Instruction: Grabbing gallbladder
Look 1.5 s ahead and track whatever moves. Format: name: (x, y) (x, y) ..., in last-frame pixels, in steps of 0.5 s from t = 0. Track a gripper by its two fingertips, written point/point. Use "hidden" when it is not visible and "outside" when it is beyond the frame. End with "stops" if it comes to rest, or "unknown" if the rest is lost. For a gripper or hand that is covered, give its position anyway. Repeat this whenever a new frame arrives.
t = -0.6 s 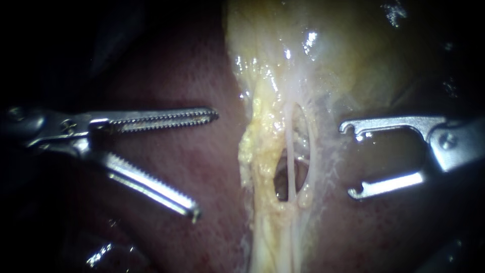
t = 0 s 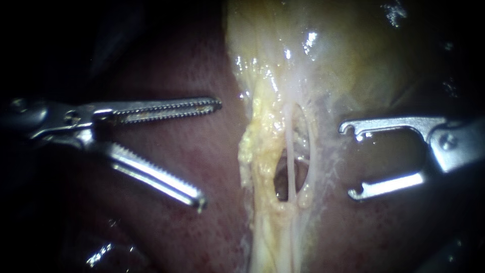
left gripper: (220, 104)/(203, 205) (245, 111)/(232, 198) (256, 124)/(247, 179) (268, 137)/(263, 159)

